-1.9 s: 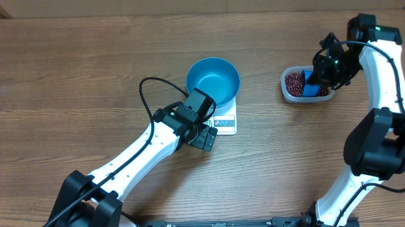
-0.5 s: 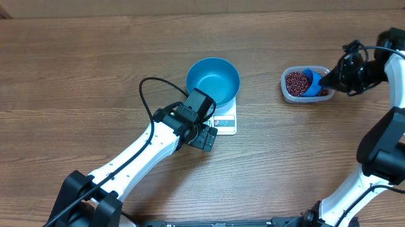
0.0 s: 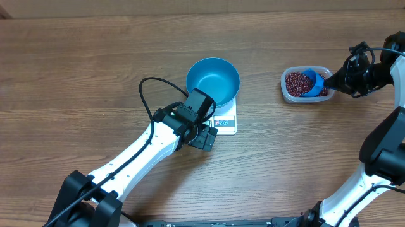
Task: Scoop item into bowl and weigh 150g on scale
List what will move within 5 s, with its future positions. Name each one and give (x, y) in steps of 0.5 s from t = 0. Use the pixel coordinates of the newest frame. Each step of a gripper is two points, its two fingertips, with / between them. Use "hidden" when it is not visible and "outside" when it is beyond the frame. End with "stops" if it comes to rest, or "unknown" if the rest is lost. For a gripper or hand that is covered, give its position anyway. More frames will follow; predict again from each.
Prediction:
blue measuring scoop: (314, 83) (314, 83) (313, 83) (313, 83) (313, 83) (312, 83) (312, 83) (315, 83) (318, 82) (319, 77) (317, 66)
robot's right gripper: (326, 85)/(326, 85) (326, 83)/(327, 84) (322, 82)/(325, 84) (320, 83)/(327, 87) (321, 82)/(325, 85) (319, 82)/(319, 82) (319, 81)/(319, 81) (324, 79)/(324, 79) (329, 80)/(329, 80) (333, 77)/(333, 77) (332, 68)/(332, 68)

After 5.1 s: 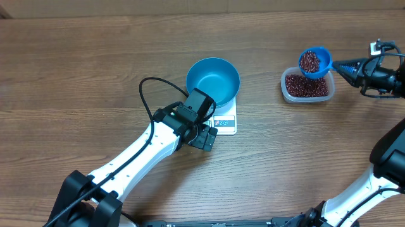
blue measuring scoop: (317, 63) (292, 55) (257, 48) (234, 51) (228, 63) (228, 74) (225, 69) (218, 70) (218, 65) stops
robot's right gripper: (333, 65)/(333, 65) (320, 55)/(320, 55) (275, 34)/(275, 34) (243, 48)/(243, 48) (235, 52)/(235, 52) (225, 59)/(225, 59) (223, 55)/(223, 55) (214, 58)/(214, 58) (214, 53)/(214, 53) (213, 55)/(213, 55) (212, 57)/(212, 57)

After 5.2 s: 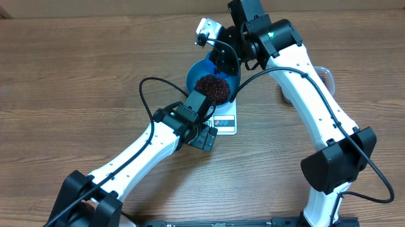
blue measuring scoop: (217, 64) (217, 66) (217, 67) (218, 63) (226, 57) (284, 67) (318, 74) (315, 79) (311, 81) stops
robot's right gripper: (212, 58)/(212, 58) (212, 58)/(212, 58) (212, 60)/(212, 60) (213, 58)/(213, 58) (225, 35)/(225, 35) (309, 40)/(309, 40) (320, 62)/(320, 62) (316, 64)/(316, 64) (310, 67)/(318, 67) (310, 73)/(316, 73) (312, 77)/(313, 77)

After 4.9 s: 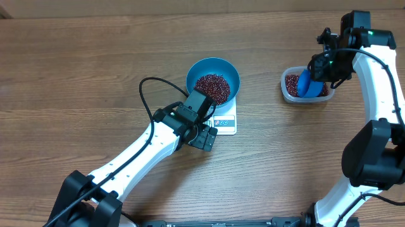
robot's right gripper: (312, 77)/(313, 77) (313, 77)/(313, 77) (312, 68)/(312, 68) (312, 72)/(312, 72) (310, 79)/(310, 79) (298, 83)/(298, 83) (303, 81)/(303, 81) (308, 78)/(308, 78) (312, 79)/(312, 79) (322, 79)/(322, 79) (328, 78)/(328, 78)

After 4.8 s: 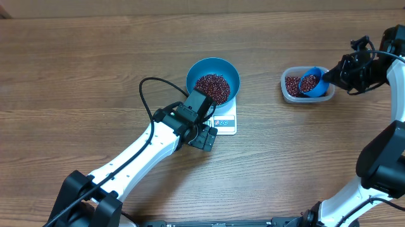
blue measuring scoop: (315, 82) (317, 76) (318, 71) (314, 52) (286, 44) (247, 44) (231, 53) (230, 58) (226, 60) (221, 63) (220, 63)
robot's right gripper: (324, 78)/(324, 78) (333, 76)/(333, 76) (333, 70)/(333, 70) (331, 51)/(331, 51) (300, 46)/(300, 46) (257, 41)/(257, 41) (240, 50)/(240, 50) (240, 52)/(240, 52) (226, 58)/(226, 58) stops

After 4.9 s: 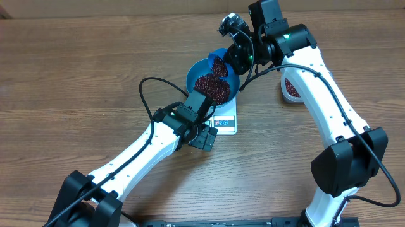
robot's right gripper: (226, 59)/(226, 59) (226, 58)/(226, 58) (225, 59)/(225, 59) (225, 58)/(225, 58) (224, 57)/(224, 57) (222, 56)/(222, 56) (222, 53)/(222, 53) (222, 53)/(222, 53) (222, 53)/(222, 53) (221, 55)/(221, 55) (217, 56)/(217, 56)

